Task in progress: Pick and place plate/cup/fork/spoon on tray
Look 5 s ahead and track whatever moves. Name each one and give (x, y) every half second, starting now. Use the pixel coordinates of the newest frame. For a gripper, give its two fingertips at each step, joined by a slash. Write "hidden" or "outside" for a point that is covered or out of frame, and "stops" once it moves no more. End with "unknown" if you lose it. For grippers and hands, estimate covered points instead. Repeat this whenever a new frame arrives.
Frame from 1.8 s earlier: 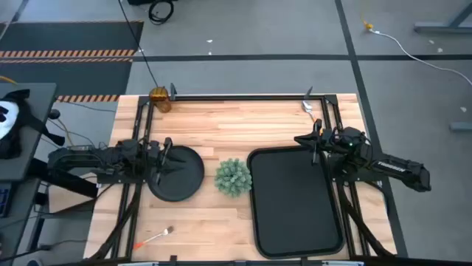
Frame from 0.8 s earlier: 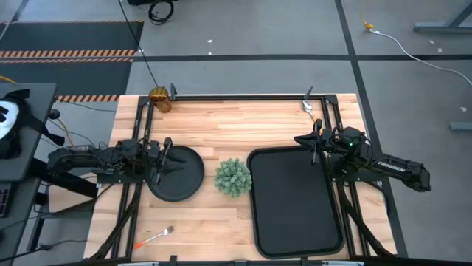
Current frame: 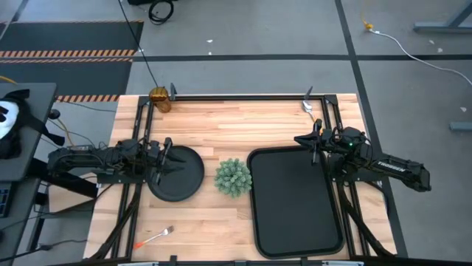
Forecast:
small green potted plant: (233, 177) (233, 177) (233, 177) (233, 177) (233, 177) (233, 177) (233, 177) (233, 177) (234, 177) (235, 171) (236, 141)
robot's left gripper: (186, 162)/(184, 168) (186, 162)/(184, 168) (185, 162)/(183, 168) (183, 150)/(180, 153) (193, 143)/(193, 148) (226, 152)/(227, 166) (240, 166)/(242, 183) (234, 169)/(236, 183) (235, 174)/(235, 176) (236, 171)/(236, 174) (235, 133)/(234, 135)
robot's right gripper: (294, 138)/(294, 137) (294, 138)/(294, 137) (294, 138)/(294, 137) (296, 133)/(296, 132) (305, 115)/(305, 114) (295, 122)/(295, 122) (291, 130)/(291, 130) (291, 131)/(291, 130) (291, 131)/(291, 130) (291, 134)/(291, 134) (295, 137)/(295, 136)

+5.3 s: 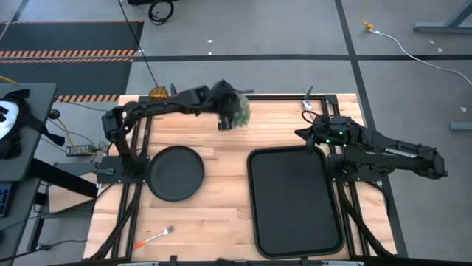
small green potted plant: (234, 112) (236, 108) (238, 105) (239, 102) (235, 100) stops
black rectangular tray: (294, 201) (294, 201) (294, 201) (294, 201) (294, 201) (294, 201) (294, 201) (294, 201) (294, 201) (291, 196) (279, 179)
robot's left gripper: (235, 106)/(235, 108) (239, 104)/(239, 106) (240, 97)/(240, 99) (237, 95)/(237, 97) (235, 95)/(235, 97) (229, 94)/(233, 104) (211, 94)/(217, 105) (190, 105)/(193, 115) (179, 119)/(180, 128) (170, 117)/(171, 127) (173, 115)/(173, 125)
robot's right gripper: (294, 131)/(294, 131) (288, 129)/(288, 128) (286, 126)/(286, 125) (286, 123)/(286, 123) (286, 122)/(286, 122) (279, 127)/(280, 127) (258, 150)/(264, 147) (241, 161)/(250, 158) (243, 173)/(252, 171) (246, 169)/(249, 167) (228, 173)/(229, 170)

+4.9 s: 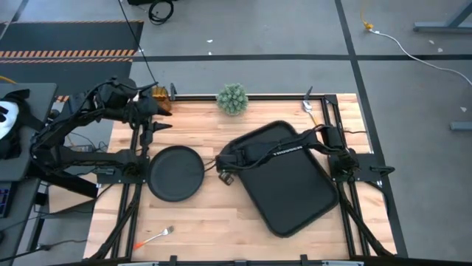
black rectangular tray: (279, 178) (278, 184) (278, 184) (277, 185) (277, 187) (276, 188) (264, 178) (249, 164) (239, 165) (241, 159) (240, 160)
black round plate: (176, 174) (176, 174) (176, 174) (176, 174) (176, 174) (176, 174) (175, 176) (174, 180) (165, 182) (164, 188) (169, 199)
robot's left gripper: (172, 115)/(172, 126) (174, 112)/(175, 123) (174, 116)/(175, 125) (178, 136)/(178, 145) (184, 154)/(181, 164) (184, 155)/(181, 165) (183, 155)/(180, 165) (175, 156)/(172, 166) (177, 152)/(176, 161) (185, 140)/(186, 149) (200, 134)/(202, 142)
robot's right gripper: (230, 168)/(232, 165) (229, 180)/(229, 179) (224, 187)/(225, 182) (242, 199)/(247, 190) (248, 213)/(255, 205) (241, 217)/(248, 210) (248, 209)/(249, 207) (254, 203)/(253, 201) (243, 202)/(243, 199) (241, 197)/(241, 193) (241, 205)/(239, 196)

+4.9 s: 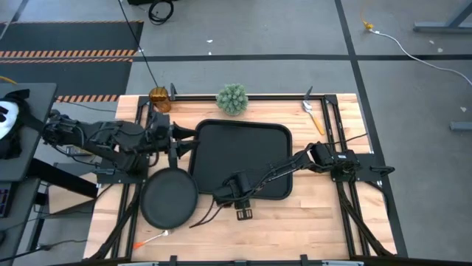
black round plate: (169, 199) (169, 199) (169, 199) (169, 199) (171, 200) (182, 202) (204, 187) (227, 171) (245, 156) (244, 153) (237, 155)
robot's left gripper: (198, 132)/(201, 140) (207, 161)/(209, 168) (180, 155)/(186, 162) (160, 163)/(167, 175) (170, 168)/(173, 177) (169, 181)/(169, 181) (200, 159)/(200, 159) (218, 155)/(219, 155) (219, 149)/(220, 149) (219, 150)/(221, 151) (202, 148)/(209, 151)
robot's right gripper: (240, 204)/(239, 197) (245, 197)/(243, 186) (253, 191)/(254, 179) (246, 179)/(251, 170) (244, 172)/(249, 164) (253, 168)/(258, 159) (262, 170)/(265, 161) (271, 174)/(274, 164) (271, 172)/(275, 162) (270, 169)/(274, 159) (269, 163)/(273, 154)

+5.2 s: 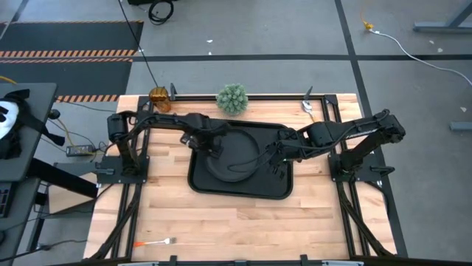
black round plate: (232, 155) (236, 155) (236, 155) (236, 155) (238, 156) (239, 157) (237, 159) (234, 163) (233, 163) (239, 163) (240, 163)
robot's left gripper: (201, 151)/(208, 155) (212, 152)/(219, 155) (204, 144)/(211, 147) (203, 147)/(203, 147) (208, 158)/(209, 158) (195, 179)/(195, 179) (193, 196)/(193, 196) (193, 184)/(193, 185) (197, 159)/(197, 159) (209, 162)/(209, 162) (199, 142)/(199, 142)
robot's right gripper: (269, 163)/(273, 154) (268, 159)/(272, 150) (268, 162)/(273, 152) (270, 164)/(274, 155) (270, 164)/(274, 154) (270, 164)/(274, 154) (271, 164)/(275, 154) (277, 157)/(281, 147) (276, 157)/(281, 149) (283, 155)/(289, 148) (294, 133)/(304, 129)

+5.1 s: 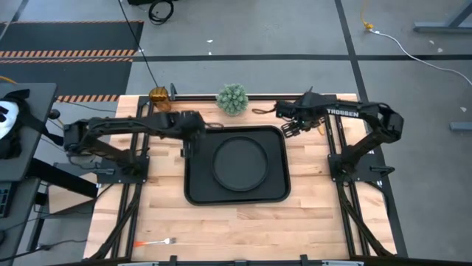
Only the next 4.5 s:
spoon with yellow-orange handle: (313, 117) (313, 117) (313, 117) (313, 117) (312, 118) (310, 118) (300, 116) (288, 113) hidden hidden
robot's left gripper: (198, 136)/(198, 136) (202, 125)/(202, 125) (204, 124)/(204, 124) (203, 124)/(203, 124) (201, 126)/(201, 126) (198, 121)/(198, 121) (191, 112)/(193, 115) (189, 97)/(195, 103) (204, 111)/(206, 115) (214, 116)/(217, 121)
robot's right gripper: (298, 131)/(308, 127) (306, 120)/(315, 115) (306, 121)/(313, 116) (308, 116)/(313, 113) (306, 118)/(309, 115) (305, 116)/(306, 116) (295, 111)/(296, 111) (275, 113)/(275, 113) (250, 123)/(250, 123) (235, 134)/(235, 134)

